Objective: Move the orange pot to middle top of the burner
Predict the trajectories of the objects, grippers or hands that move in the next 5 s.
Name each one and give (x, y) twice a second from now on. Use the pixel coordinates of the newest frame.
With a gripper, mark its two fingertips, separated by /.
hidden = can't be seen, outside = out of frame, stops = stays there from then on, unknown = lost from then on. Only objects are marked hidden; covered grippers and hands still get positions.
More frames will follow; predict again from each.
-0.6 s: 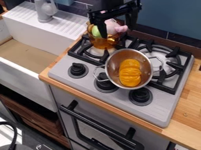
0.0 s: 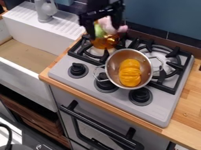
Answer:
orange translucent pot: (105, 35) (105, 35) (105, 35) (105, 35) (105, 35) (107, 35) (112, 36) (119, 38) (130, 40) (141, 42) (147, 44)
pink and green plush pig: (109, 27) (109, 27) (109, 27) (109, 27) (109, 27) (112, 27) (118, 27) (124, 29) (135, 31) (146, 33) (152, 35)
black robot gripper: (93, 39)/(117, 29) (88, 41)/(108, 30) (84, 43)/(100, 30) (84, 46)/(98, 32) (88, 47)/(99, 36) (96, 43)/(101, 37) (102, 41)/(105, 38) (108, 43)/(111, 39) (118, 45)/(120, 41) (128, 47)/(131, 44) (135, 49)/(137, 45)

